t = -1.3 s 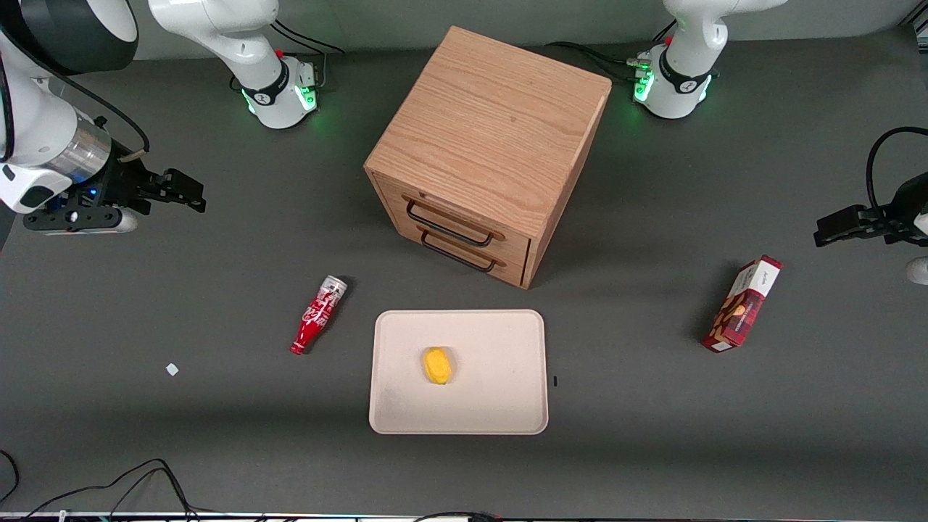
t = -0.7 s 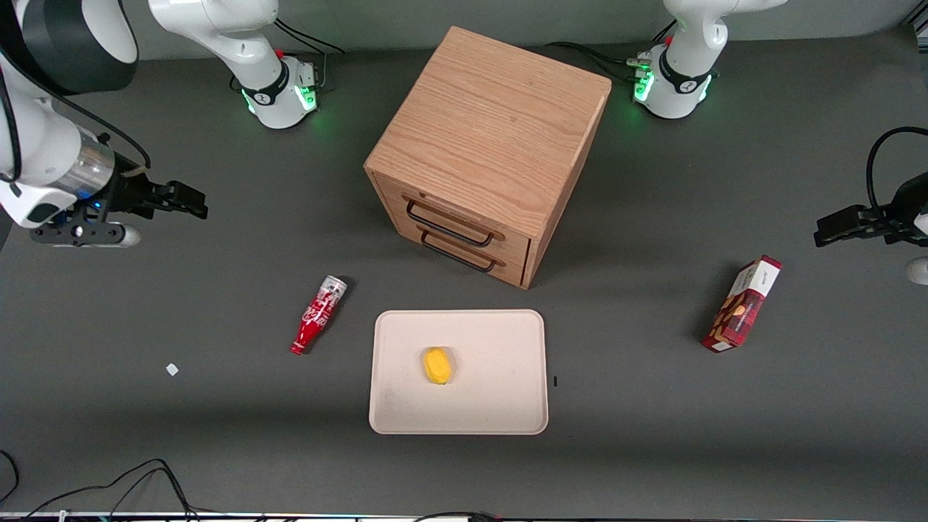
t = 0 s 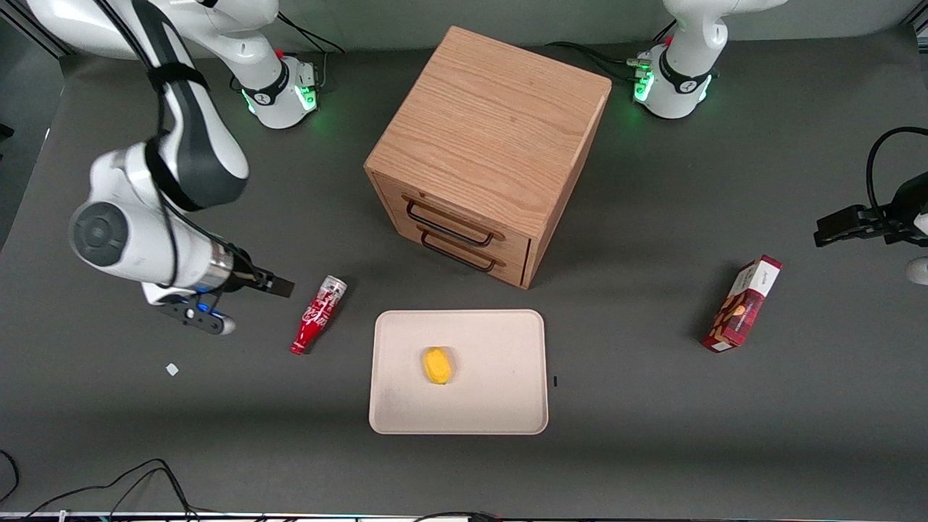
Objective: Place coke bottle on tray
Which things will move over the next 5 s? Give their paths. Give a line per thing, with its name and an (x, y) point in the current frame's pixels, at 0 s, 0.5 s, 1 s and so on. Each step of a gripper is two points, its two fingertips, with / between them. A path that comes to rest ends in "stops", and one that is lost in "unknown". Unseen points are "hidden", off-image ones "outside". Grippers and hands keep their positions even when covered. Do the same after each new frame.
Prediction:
red coke bottle: (319, 313) (319, 313) (319, 313) (319, 314) (319, 315) (319, 315) (271, 298) (246, 294) (299, 330) (371, 378) (384, 384)
gripper: (252, 274)/(291, 289) (292, 296)/(323, 317) (308, 301)/(338, 321) (311, 302)/(340, 321) (317, 307)/(334, 318) (316, 308)/(333, 319) (286, 290)/(307, 302) (221, 272)/(245, 285) (295, 322)/(321, 332) (361, 370)/(385, 373) (375, 378)/(398, 377)

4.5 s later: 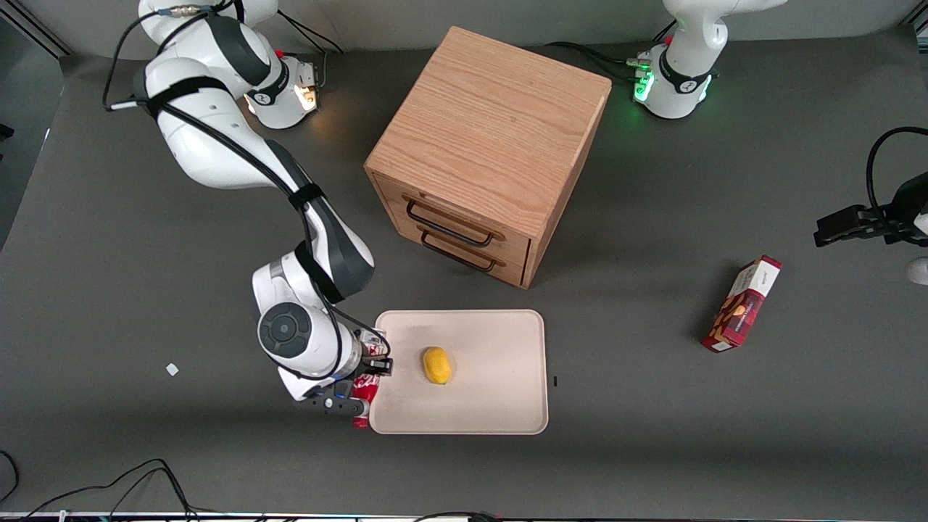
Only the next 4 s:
red coke bottle: (370, 377) (383, 384) (388, 382) (393, 379) stops
gripper: (359, 368)/(383, 371) (375, 378)/(398, 378) (377, 376)/(400, 375) (367, 378)/(406, 376) (367, 379)/(406, 377) (349, 372)/(390, 372) (272, 336)/(318, 339) (200, 264)/(248, 265) (167, 206)/(218, 206)

